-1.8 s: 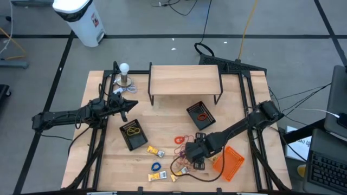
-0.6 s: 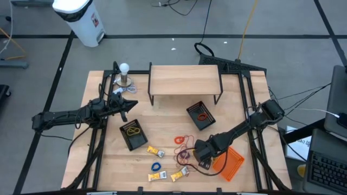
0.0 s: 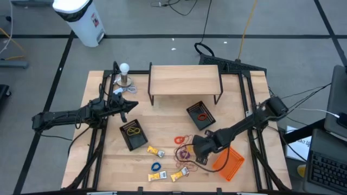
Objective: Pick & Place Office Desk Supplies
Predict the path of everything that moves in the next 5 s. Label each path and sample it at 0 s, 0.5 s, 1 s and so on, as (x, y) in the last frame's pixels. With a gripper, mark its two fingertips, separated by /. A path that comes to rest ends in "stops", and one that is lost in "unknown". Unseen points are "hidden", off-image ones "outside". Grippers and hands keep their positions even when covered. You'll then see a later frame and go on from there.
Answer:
robot's right gripper: (198, 152)/(199, 149) (201, 151)/(202, 149) (223, 161)/(224, 158) (226, 160)/(228, 158) (226, 159)/(228, 157) (225, 161)/(227, 158) (225, 164)/(230, 158) (223, 168)/(227, 162) (224, 169)/(228, 163) (225, 172)/(228, 168) (222, 166)/(222, 166)

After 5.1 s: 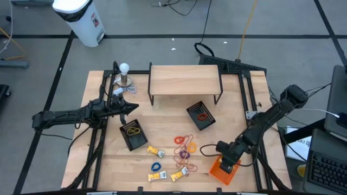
robot's left gripper: (139, 105)/(139, 106) (139, 105)/(139, 105) (139, 105)/(139, 105) (139, 104)/(139, 104) (139, 109)/(139, 109) (139, 107)/(139, 107) (138, 104)/(138, 104) (138, 103)/(139, 104) (158, 117)/(158, 117) (174, 142)/(174, 146) (179, 152)/(177, 160)
robot's right gripper: (222, 166)/(222, 166) (222, 164)/(222, 164) (222, 166)/(222, 166) (213, 131)/(213, 131) (218, 118)/(218, 118) (220, 112)/(220, 112) (218, 110)/(218, 110) (219, 108)/(219, 108) stops

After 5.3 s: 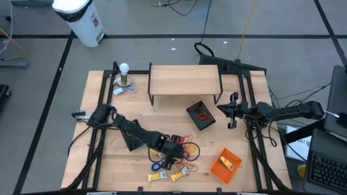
purple hair tie: (184, 154) (183, 151) (183, 148) (183, 148) (183, 148) (183, 148) (183, 148) hidden hidden (160, 126) (160, 126)
robot's left gripper: (180, 152)/(177, 160) (179, 152)/(178, 157) (181, 149)/(180, 153) (181, 143)/(180, 147) (181, 141)/(179, 145) (181, 140)/(179, 143) (179, 141)/(179, 141) (172, 128)/(172, 128) (168, 130)/(168, 130) (147, 124)/(147, 124) (134, 132)/(134, 132)

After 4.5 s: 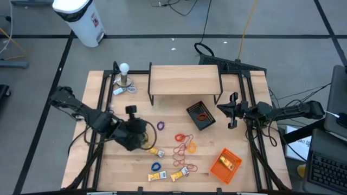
yellow rubber band: (145, 141) hidden hidden hidden hidden (138, 138) stops
robot's left gripper: (147, 124)/(147, 124) (134, 132)/(134, 132) (132, 132)/(132, 132) (135, 134)/(135, 136) (139, 129)/(138, 137) (148, 103)/(148, 103) (138, 102)/(138, 102) (136, 104)/(136, 104) (131, 106)/(131, 106) (135, 111)/(135, 111) (136, 112)/(136, 112)

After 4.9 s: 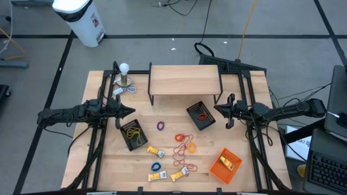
red hair tie: (180, 138) (180, 138) (180, 138) (180, 138) (180, 138) hidden hidden hidden hidden hidden (185, 126)
robot's left gripper: (136, 111)/(136, 111) (138, 112)/(138, 113) (137, 109)/(137, 110) (137, 110)/(137, 110) (136, 105)/(136, 105) stops
robot's right gripper: (214, 107)/(214, 107) (211, 107)/(211, 107) (194, 115)/(194, 112) (180, 123)/(181, 116) (179, 132)/(179, 126) (178, 140)/(177, 134) (175, 143)/(174, 137) (177, 142)/(176, 136) (178, 141)/(178, 138) (178, 139)/(178, 138) (180, 131)/(180, 131)

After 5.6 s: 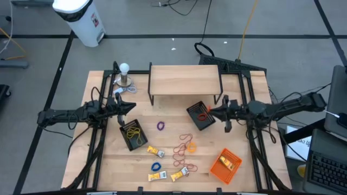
red hair tie: (209, 109) (212, 109) (207, 102) (199, 109) (200, 118) stops
robot's right gripper: (210, 110)/(209, 110) (214, 112)/(214, 111) (206, 103)/(206, 103) (198, 111)/(199, 110) (197, 117)/(197, 117) (196, 118)/(198, 114) (195, 108)/(195, 106) (207, 110)/(207, 110) (213, 111)/(213, 111) (212, 111)/(212, 111) (206, 116)/(207, 113)

